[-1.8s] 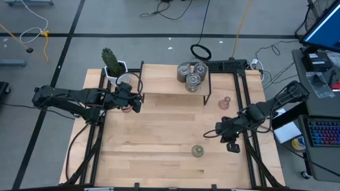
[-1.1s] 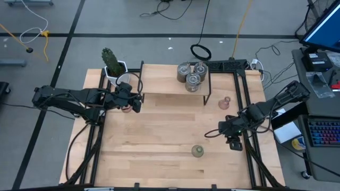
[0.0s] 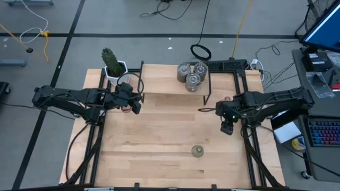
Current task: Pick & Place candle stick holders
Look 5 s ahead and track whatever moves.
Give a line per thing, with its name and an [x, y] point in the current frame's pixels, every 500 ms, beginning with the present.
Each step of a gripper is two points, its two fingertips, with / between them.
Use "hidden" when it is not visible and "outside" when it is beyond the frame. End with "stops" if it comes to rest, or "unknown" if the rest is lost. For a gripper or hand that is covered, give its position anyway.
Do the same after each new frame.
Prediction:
pink glass candlestick holder: [224, 103] [224, 103] [224, 103] [224, 103] [224, 103] [224, 103] [224, 103] [226, 104] [228, 105] hidden [227, 110]
robot's left gripper: [140, 94]/[143, 97] [140, 94]/[143, 97] [140, 94]/[143, 97] [140, 94]/[143, 97] [140, 94]/[143, 97] [140, 94]/[143, 97] [140, 94]/[143, 97] [140, 94]/[143, 97] [140, 94]/[143, 97] [143, 93]/[146, 96] [156, 97]/[158, 101]
robot's right gripper: [222, 129]/[225, 122] [227, 119]/[231, 113] [223, 103]/[227, 98] [224, 95]/[231, 90] [230, 93]/[237, 90] [230, 96]/[237, 93] [228, 97]/[235, 95] [232, 99]/[236, 98] [233, 101]/[234, 100] [236, 103]/[237, 103] [228, 106]/[229, 106]

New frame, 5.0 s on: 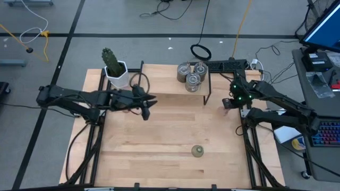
pink glass candlestick holder: [227, 110] [206, 116] [190, 120] [181, 119] [178, 118] [177, 118] [175, 117] [175, 118] [176, 119] [176, 121] [171, 119]
robot's left gripper: [156, 97]/[158, 101] [171, 106]/[172, 110] [177, 107]/[178, 114] [177, 110]/[177, 121] [174, 114]/[175, 124] [174, 114]/[175, 123] [175, 113]/[177, 124] [181, 115]/[182, 125] [181, 118]/[181, 122] [180, 120]/[181, 125] [173, 124]/[173, 129]
robot's right gripper: [228, 106]/[229, 106] [209, 112]/[209, 112] [195, 117]/[195, 117] [186, 115]/[186, 115] [180, 114]/[180, 114] [178, 115]/[178, 115] [177, 115]/[177, 115] [179, 117]/[179, 117] stops

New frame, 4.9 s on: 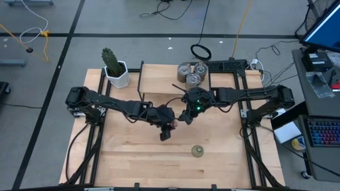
pink glass candlestick holder: [172, 123] [166, 105] [161, 87] [161, 72] [157, 68] [154, 66] [154, 67] stops
robot's left gripper: [175, 124]/[175, 129] [165, 110]/[166, 114] [163, 83]/[166, 87] [164, 65]/[167, 69] [158, 61]/[162, 64] [154, 61]/[158, 63] [155, 62]/[159, 64] [154, 63]/[158, 65] stops
robot's right gripper: [177, 119]/[179, 117] [183, 120]/[185, 118] [197, 108]/[198, 107] [205, 104]/[205, 104] stops

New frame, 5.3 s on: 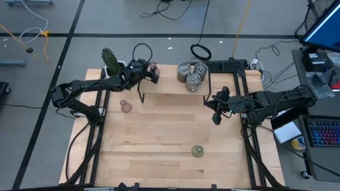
robot's left gripper: [151, 63]/[157, 67] [149, 61]/[155, 66] [144, 75]/[149, 81] [129, 101]/[134, 104] [116, 100]/[123, 101] [116, 100]/[124, 101] [115, 100]/[122, 101] [115, 101]/[122, 103] [119, 105]/[122, 106] [121, 105]/[122, 105] [124, 109]/[125, 109]

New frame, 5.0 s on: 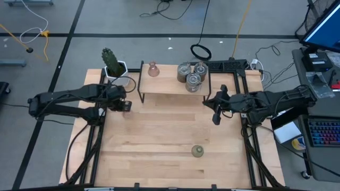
pink glass candlestick holder: [123, 108] [152, 109] [164, 103] [171, 96] [173, 93] [172, 93] [172, 93] [171, 92] [169, 88] [162, 83] [158, 81]
robot's left gripper: [124, 109]/[125, 109] [144, 106]/[144, 105] [156, 99]/[156, 99] [165, 93]/[165, 93] [165, 91]/[166, 91] [166, 89]/[166, 89] [169, 91]/[169, 91] [166, 90]/[168, 92] [151, 85]/[155, 89] [137, 84]/[140, 88] [128, 83]/[130, 87]
robot's right gripper: [203, 102]/[203, 102] [198, 100]/[198, 100] [187, 98]/[188, 95] [176, 98]/[177, 88] [169, 96]/[170, 85] [167, 96]/[167, 87] [166, 94]/[166, 88] [166, 93]/[166, 88] [166, 89]/[167, 84] [156, 82]/[159, 78] [154, 77]/[158, 74]

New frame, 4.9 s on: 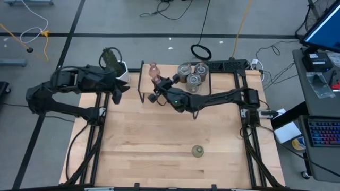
robot's left gripper: [129, 83]/[131, 87] [127, 83]/[129, 87] [127, 83]/[129, 87] [127, 84]/[129, 87] [127, 84]/[129, 88] [127, 84]/[129, 88] [127, 84]/[129, 88] [127, 84]/[129, 88] [127, 84]/[129, 88] [127, 85]/[129, 89] [137, 85]/[138, 90]
robot's right gripper: [154, 78]/[158, 75] [157, 76]/[161, 73] [158, 78]/[162, 76] [158, 77]/[162, 75] [157, 77]/[161, 75] [157, 77]/[162, 74] [156, 77]/[163, 72] [158, 74]/[165, 70] [157, 77]/[163, 73] [159, 86]/[159, 86] [180, 88]/[180, 88]

